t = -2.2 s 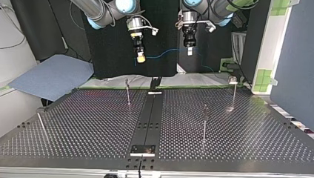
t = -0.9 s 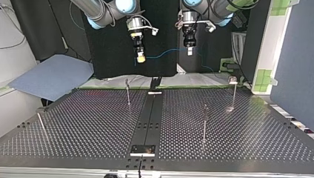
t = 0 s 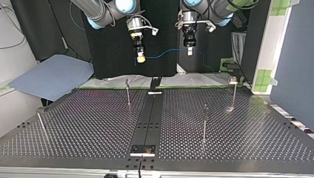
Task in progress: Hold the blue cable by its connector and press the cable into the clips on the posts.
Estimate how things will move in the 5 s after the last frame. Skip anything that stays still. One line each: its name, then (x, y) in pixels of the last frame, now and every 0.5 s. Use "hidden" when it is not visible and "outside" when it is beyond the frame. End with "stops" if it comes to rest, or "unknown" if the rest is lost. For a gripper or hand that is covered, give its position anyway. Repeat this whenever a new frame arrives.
blue cable with connector: (178, 50) (178, 50) (178, 50) (178, 50) (178, 50) (179, 49) (179, 47) (179, 47) (180, 48) (183, 52) (187, 59)
robot's left gripper: (190, 54) (190, 54) (190, 54) (190, 54) (190, 54) (192, 50) (192, 50) (192, 50) (194, 51) (199, 54) (205, 63)
robot's right gripper: (141, 58) (141, 58) (141, 58) (141, 58) (141, 58) (141, 58) (144, 57) (141, 52) (142, 54) (145, 64) (148, 69)

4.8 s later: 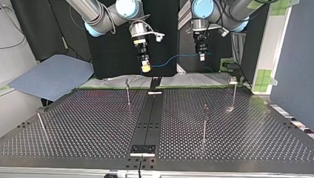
blue cable with connector: (185, 56) (190, 63) (196, 71) (199, 77) (200, 82) (200, 88) (199, 94) (200, 98) (201, 103) (201, 104) (201, 107)
robot's left gripper: (202, 59) (208, 69) (216, 77) (218, 83) (219, 90) (216, 95) (216, 101) (218, 105) (219, 110) (221, 116) (222, 123)
robot's right gripper: (147, 67) (149, 72) (154, 80) (160, 86) (160, 93) (161, 99) (157, 104) (157, 107) (158, 111) (160, 112) (158, 114)

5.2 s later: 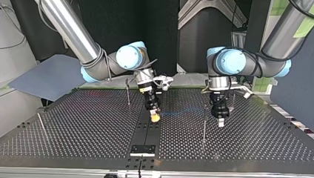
robot's left gripper: (222, 125) (227, 132) (226, 134) (221, 122) (221, 113) (221, 108) (214, 103) (211, 100) (210, 100) (206, 98) (198, 103)
robot's right gripper: (157, 115) (149, 119) (148, 119) (149, 119) (150, 118) stops

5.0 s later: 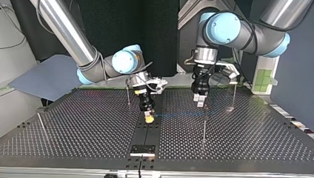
robot's left gripper: (198, 103) (193, 110) (192, 121) (188, 122) (191, 123) (192, 123) (192, 123) (194, 123) (192, 124) stops

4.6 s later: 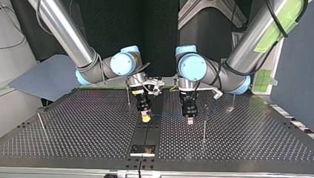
blue cable with connector: (198, 114) (198, 114) (198, 114) (198, 114) (195, 113) (192, 106) (189, 101) (187, 99) (185, 101) stops
robot's left gripper: (191, 123) (191, 122) (190, 121) (190, 121) (184, 118) (176, 105) (174, 99) (169, 92) (160, 84) (150, 77) (147, 76)
robot's right gripper: (148, 116) (147, 116) (147, 116) (147, 116) (143, 111) (135, 101) (132, 90) (128, 81) (124, 75) (119, 71) (117, 74)

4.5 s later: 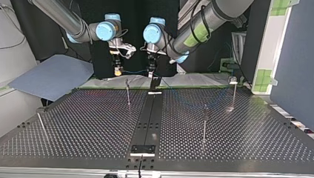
blue cable with connector: (184, 102) (183, 103) (183, 104) (183, 105) (180, 104) (179, 103) (178, 102) (177, 102) (177, 103) stops
robot's left gripper: (150, 77) (147, 76) (140, 80) (140, 79) (138, 77) (138, 76) (138, 78) (135, 80) (134, 82) (135, 85) (136, 88)
robot's right gripper: (119, 71) (117, 74) (114, 74) (115, 76) (112, 76) (111, 78) (109, 79) (108, 80) (103, 82) stops

